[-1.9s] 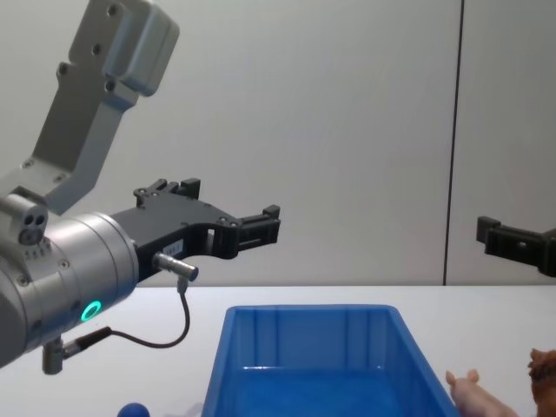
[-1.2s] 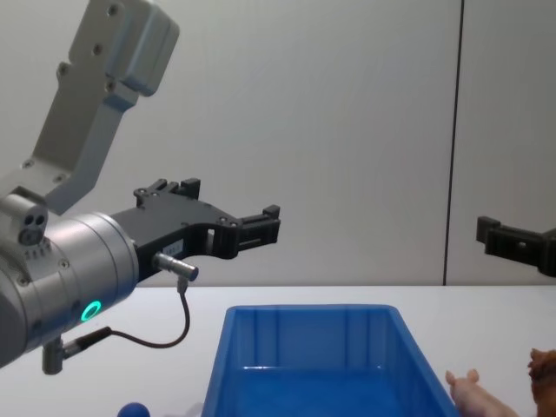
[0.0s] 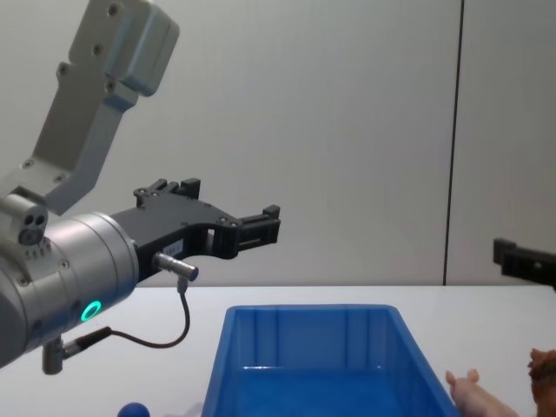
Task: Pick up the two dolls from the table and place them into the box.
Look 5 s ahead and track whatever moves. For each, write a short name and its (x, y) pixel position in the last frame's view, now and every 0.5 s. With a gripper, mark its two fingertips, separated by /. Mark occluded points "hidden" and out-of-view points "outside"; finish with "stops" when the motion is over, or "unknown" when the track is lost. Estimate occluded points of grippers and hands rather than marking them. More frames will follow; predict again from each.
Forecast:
brown toy lion: (547, 389) (547, 389) (547, 389) (547, 389) (543, 378) (523, 321) (473, 272) (390, 257) (353, 320) (316, 383) (288, 400)
right gripper: (502, 251)/(554, 233) (526, 312)/(554, 289) (539, 378)/(554, 353) (539, 415)/(554, 390) outside outside (471, 305)/(496, 295) (393, 280)/(423, 269) (374, 288)/(427, 269) (354, 296)/(432, 270) (419, 310)/(500, 286)

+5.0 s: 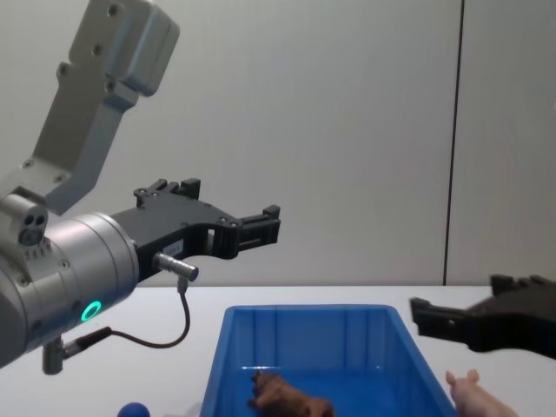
brown toy lion: (288, 400) (288, 400) (288, 400) (288, 400) (288, 400) (288, 400) (288, 400) (274, 401) stops
pink toy pig: (480, 403) (480, 403) (480, 403) (482, 400) (485, 392) (467, 323) (397, 283) (347, 398) stops
left gripper: (192, 188)/(272, 215) (192, 188)/(272, 215) (192, 188)/(272, 215) (192, 188)/(272, 215) (192, 188)/(272, 215) (192, 188)/(272, 215) (192, 188)/(272, 215) (192, 188)/(272, 215) (192, 188)/(272, 215) (187, 192)/(267, 220) (167, 216)/(248, 241)
right gripper: (419, 310)/(500, 286) (461, 357)/(544, 332) (461, 395)/(537, 378) (464, 415)/(527, 406) (474, 415)/(514, 407) (455, 352)/(488, 340) (387, 305)/(425, 291) (350, 307)/(420, 286) (409, 300)/(488, 282) (452, 298)/(536, 282) (473, 299)/(554, 285)

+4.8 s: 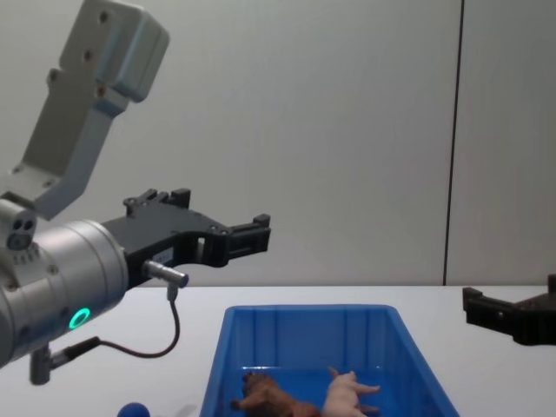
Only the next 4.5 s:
blue rounded toy: (134, 413) (134, 413) (134, 413) hidden hidden hidden hidden (156, 376) (204, 387) (253, 399)
left gripper: (182, 197)/(262, 225) (144, 243)/(227, 265) (116, 287)/(201, 306) (103, 328)/(188, 346) (90, 368)/(175, 387) (101, 369)/(168, 384) (117, 361)/(164, 369) (142, 341)/(174, 347) (202, 281)/(245, 290) (262, 221)/(315, 234)
right gripper: (471, 299)/(554, 284) (477, 299)/(554, 285) (481, 300)/(554, 286) stops

